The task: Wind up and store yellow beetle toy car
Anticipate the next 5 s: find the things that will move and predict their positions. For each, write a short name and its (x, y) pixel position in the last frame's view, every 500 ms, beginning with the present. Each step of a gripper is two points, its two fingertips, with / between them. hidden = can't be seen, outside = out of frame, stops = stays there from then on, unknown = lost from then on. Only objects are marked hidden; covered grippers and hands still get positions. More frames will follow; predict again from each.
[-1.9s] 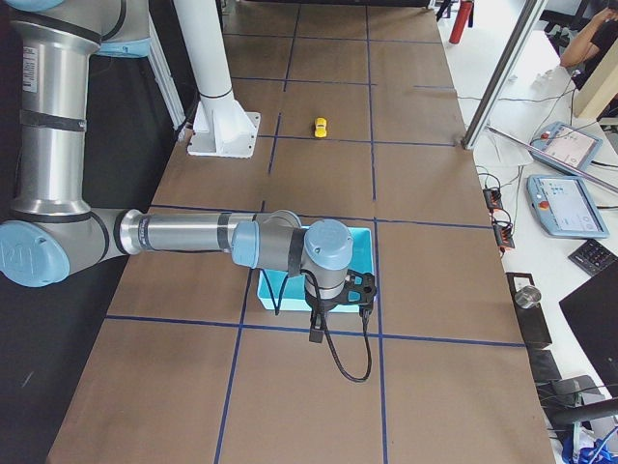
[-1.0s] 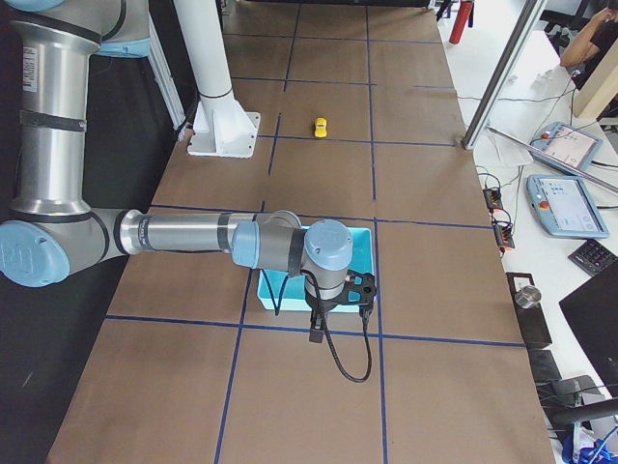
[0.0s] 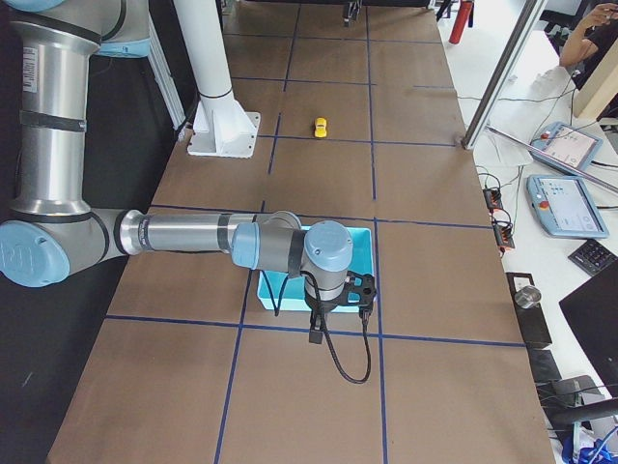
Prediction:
robot's left gripper: (349, 27)/(342, 33) (344, 55)/(331, 60) (332, 79)/(314, 81) (324, 99)/(305, 99) (322, 106)/(301, 105) (333, 108)/(311, 106) (338, 119)/(317, 118) (335, 130)/(314, 130) (329, 133)/(309, 133) stops

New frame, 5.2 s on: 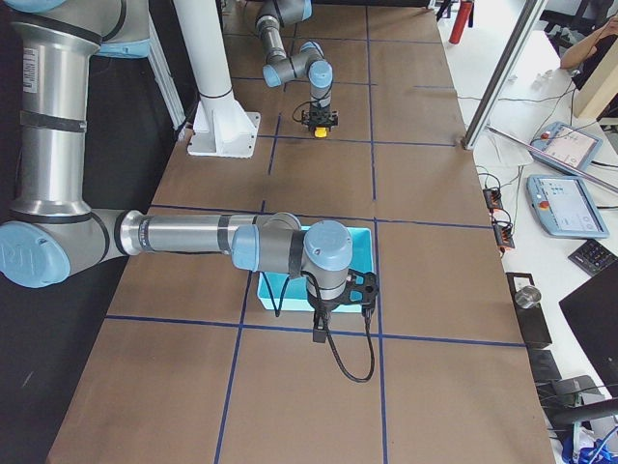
yellow beetle toy car: (321, 128) (325, 127) (329, 126) (331, 127) stops
robot's left gripper: (327, 132)/(308, 131) (324, 133)/(313, 133) (332, 131)/(321, 131) (336, 133)/(324, 134) (334, 139)/(323, 139) stops

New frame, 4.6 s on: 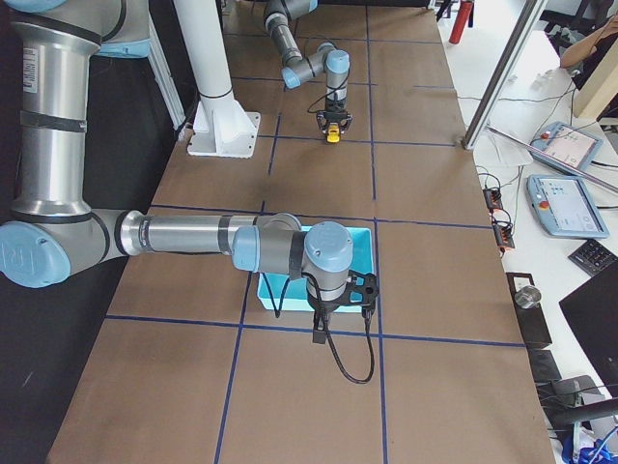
yellow beetle toy car: (333, 132) (333, 131) (333, 130) (333, 128) (333, 125) (333, 122) stops
robot's left gripper: (337, 140)/(325, 139) (337, 139)/(325, 139) (336, 137)/(325, 137) (336, 134)/(325, 134) (336, 131)/(325, 130) (335, 129)/(325, 129) (336, 126)/(325, 125) stops

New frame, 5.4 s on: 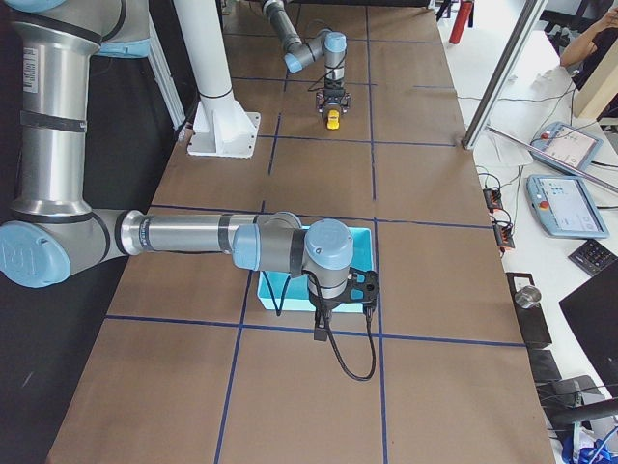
yellow beetle toy car: (333, 120) (333, 159) (333, 198) (333, 226) hidden hidden hidden hidden (333, 226) stops
robot's left gripper: (338, 120)/(321, 120) (339, 119)/(320, 119) (344, 115)/(324, 115) (357, 99)/(339, 100) (350, 93)/(333, 93) (346, 89)/(328, 89) (343, 82)/(326, 83) (341, 69)/(326, 70) (343, 47)/(330, 50) (350, 22)/(341, 29) (349, 6)/(345, 13)
robot's right gripper: (326, 298)/(322, 333) (326, 298)/(322, 333) (326, 297)/(322, 332) (328, 295)/(324, 330) (337, 287)/(335, 322) (342, 271)/(343, 305) (347, 244)/(356, 275) (336, 236)/(347, 264) (335, 214)/(353, 233) (327, 207)/(351, 217) (320, 214)/(345, 218)

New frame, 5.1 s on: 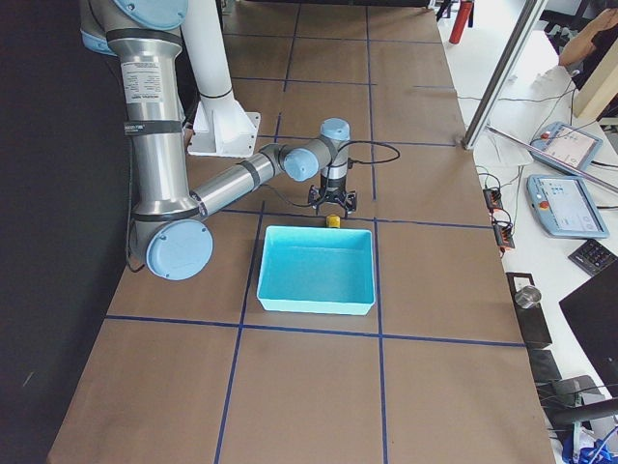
yellow beetle toy car: (333, 226) (333, 226) (333, 226) (333, 226) (333, 226) (333, 222) (332, 216) (331, 209) (326, 229) (321, 252) (316, 270)
robot's right gripper: (319, 214)/(345, 218) (323, 216)/(348, 217) (327, 219)/(352, 221) (327, 219)/(352, 221) (325, 224)/(350, 225) (325, 224)/(347, 226) (329, 226)/(341, 227) (326, 208)/(339, 208) (315, 208)/(329, 209) (307, 248)/(321, 249) (309, 267)/(323, 268)

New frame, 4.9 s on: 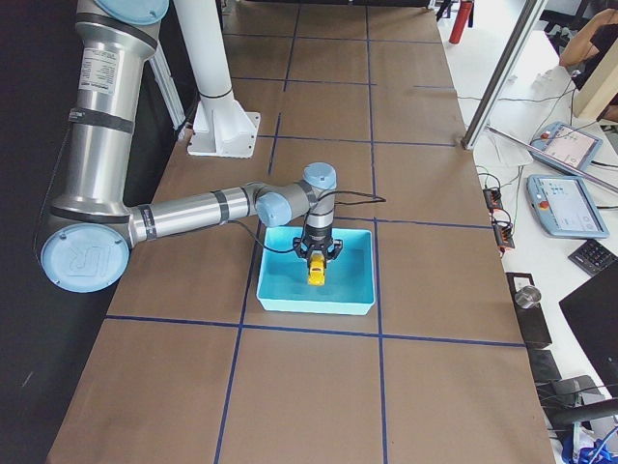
robot's right gripper: (310, 265)/(324, 266) (306, 270)/(320, 271) (304, 271)/(318, 271) (303, 271)/(319, 272) (298, 262)/(326, 264) (299, 246)/(328, 250) (295, 255)/(319, 276) (299, 276)/(304, 309) (310, 285)/(300, 318) (312, 290)/(301, 323) (309, 297)/(298, 330)

